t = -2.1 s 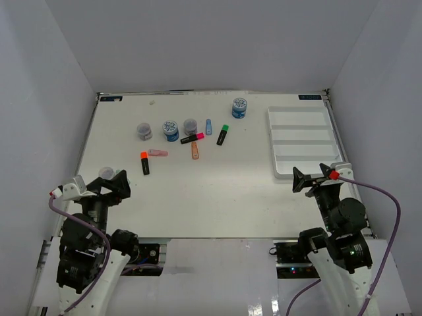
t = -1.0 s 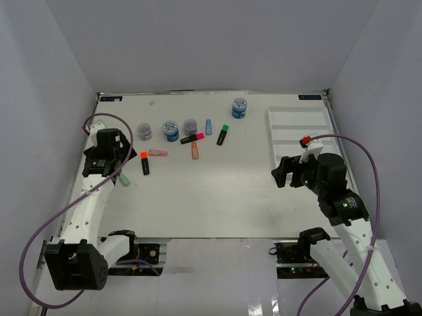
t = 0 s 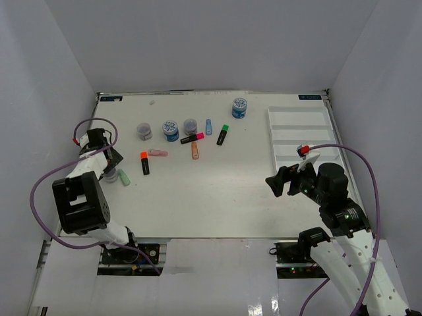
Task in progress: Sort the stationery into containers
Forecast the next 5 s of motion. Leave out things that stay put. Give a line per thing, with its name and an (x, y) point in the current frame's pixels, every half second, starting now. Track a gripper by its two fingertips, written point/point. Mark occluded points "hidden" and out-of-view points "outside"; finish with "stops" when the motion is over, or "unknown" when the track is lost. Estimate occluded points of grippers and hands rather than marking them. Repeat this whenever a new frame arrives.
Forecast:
clear jar of paper clips: (110, 174) (120, 169) (174, 138) (219, 152) (228, 159) (231, 161) (231, 161) (231, 161) hidden (302, 101) (315, 114)
robot's left gripper: (101, 176)/(115, 164) (113, 170)/(124, 160) (168, 137)/(182, 133) (224, 155)/(238, 156) (222, 155)/(242, 158) (175, 131)/(196, 126) (133, 156)/(155, 150) (132, 156)/(154, 150) (134, 156)/(156, 150) (135, 156)/(157, 151) (138, 158)/(159, 153)
robot's right gripper: (266, 179)/(284, 171) (266, 179)/(284, 171) (267, 178)/(286, 171) (269, 175)/(289, 170) (266, 178)/(285, 173) (253, 168)/(271, 163) (228, 161)/(245, 154) (221, 163)/(238, 157) (231, 145)/(244, 140) (295, 97)/(309, 98) (311, 113)/(325, 115)

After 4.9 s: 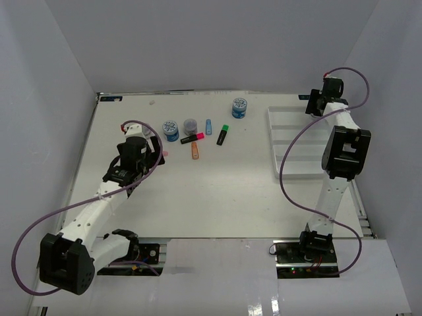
clear jar of paper clips: (144, 131) (144, 131) (144, 131) hidden (144, 131) (145, 132) (146, 132) hidden (231, 165) stops
robot's left gripper: (138, 158)/(159, 153) (139, 159)/(160, 155) (141, 160)/(163, 156) (139, 142)/(160, 136) (133, 132)/(151, 123) (136, 136)/(151, 129) (139, 133)/(152, 128) (194, 126)/(209, 127) (223, 160)/(237, 164) (223, 158)/(242, 164) (174, 129)/(195, 127)
robot's right gripper: (310, 111)/(323, 114) (309, 114)/(323, 116) (309, 108)/(328, 112) (276, 125)/(296, 125) (271, 150)/(289, 149) (268, 153)/(286, 151) (267, 156)/(285, 154) (267, 158)/(284, 156) (270, 162)/(289, 160) (265, 167)/(284, 163) (246, 171)/(263, 164)

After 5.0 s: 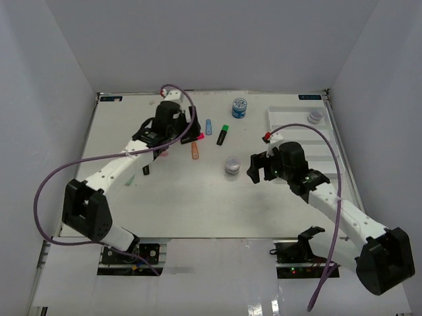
clear jar of paper clips: (232, 166) (232, 166) (241, 157) (265, 134) (291, 116) (299, 116) stops
robot's left gripper: (180, 129)/(201, 128) (144, 155)/(165, 151) (143, 156)/(164, 152) (143, 156)/(164, 152) (144, 156)/(165, 153) (145, 157)/(166, 153) (148, 158)/(168, 154) (170, 132)/(190, 129) (184, 123)/(203, 123) (180, 118)/(199, 118) (183, 127)/(199, 127)
robot's right gripper: (247, 171)/(265, 164) (225, 164)/(242, 155) (224, 167)/(236, 161) (248, 137)/(262, 134) (290, 104)/(304, 106) (295, 114)/(309, 116) (292, 107)/(312, 110) (281, 133)/(302, 133) (275, 154)/(295, 153) (270, 164)/(288, 161) (269, 165)/(287, 162)

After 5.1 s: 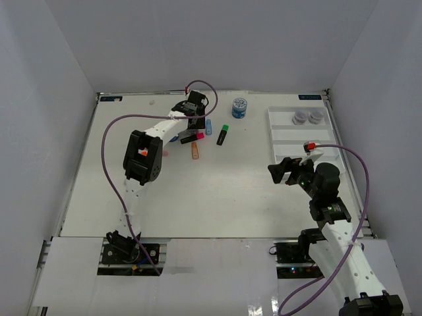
clear jar of paper clips: (191, 127) (200, 128) hidden (235, 168) (235, 168) (235, 168) (242, 156) (262, 119) (283, 116) stops
robot's left gripper: (185, 126)/(199, 126) (196, 127)/(210, 129) (226, 159)/(241, 164) (225, 160)/(245, 166) (167, 139)/(188, 135) (143, 160)/(164, 156) (143, 159)/(164, 155) (143, 159)/(165, 155) (144, 160)/(165, 156) stops
robot's right gripper: (269, 165)/(287, 162) (269, 166)/(287, 163) (268, 167)/(286, 165) (267, 170)/(286, 168) (239, 171)/(257, 164) (225, 167)/(243, 160) (228, 167)/(240, 162) (255, 116)/(270, 114) (278, 113)/(291, 113) (278, 116)/(291, 116) (269, 109)/(288, 106)

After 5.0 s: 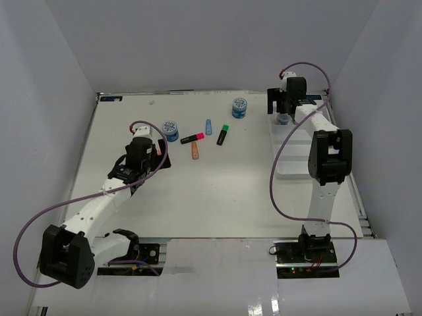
blue jar with patterned lid: (239, 108) (239, 108) (239, 108) (243, 109) (249, 110) (288, 115) (316, 125) (319, 128) (320, 130) (322, 130) hidden
robot's left gripper: (146, 161)/(167, 158) (146, 161)/(167, 158) (146, 162)/(168, 159) (147, 162)/(168, 159) (147, 162)/(168, 159) (146, 159)/(167, 156) (146, 158)/(167, 155) (147, 159)/(168, 156) (147, 160)/(168, 157) (148, 161)/(169, 157) (153, 140)/(173, 134)
robot's right gripper: (269, 108)/(288, 106) (241, 101)/(257, 93) (233, 104)/(248, 96) (231, 109)/(246, 101) (236, 111)/(249, 105) (285, 101)/(302, 100) (311, 120)/(327, 123) (317, 123)/(332, 127) (317, 126)/(332, 130) (316, 118)/(337, 125) (294, 125)/(315, 127)

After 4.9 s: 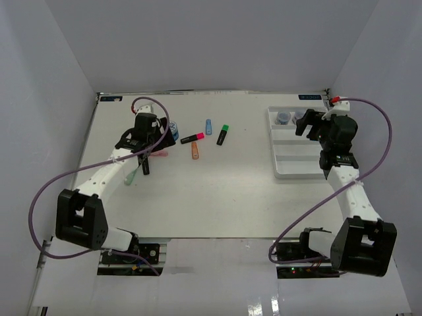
blue jar with patterned lid: (171, 131) (171, 131) (171, 131) (183, 135) (230, 161) (231, 168) (231, 168) (231, 168) (231, 168) (232, 167) (239, 163)
robot's left gripper: (152, 146)/(172, 139) (158, 129)/(177, 124) (162, 130)/(177, 127) (176, 131)/(191, 130) (225, 155)/(240, 160) (223, 161)/(241, 167) (215, 152)/(237, 156) (157, 145)/(179, 142) (142, 162)/(164, 158) stops
robot's right gripper: (299, 120)/(320, 123) (279, 138)/(298, 135) (272, 147)/(290, 143) (271, 151)/(289, 147) (270, 157)/(288, 154) (269, 164)/(285, 163) (260, 173)/(273, 168) (240, 163)/(256, 154) (225, 168)/(242, 159) (221, 172)/(238, 162) (229, 166)/(242, 160)

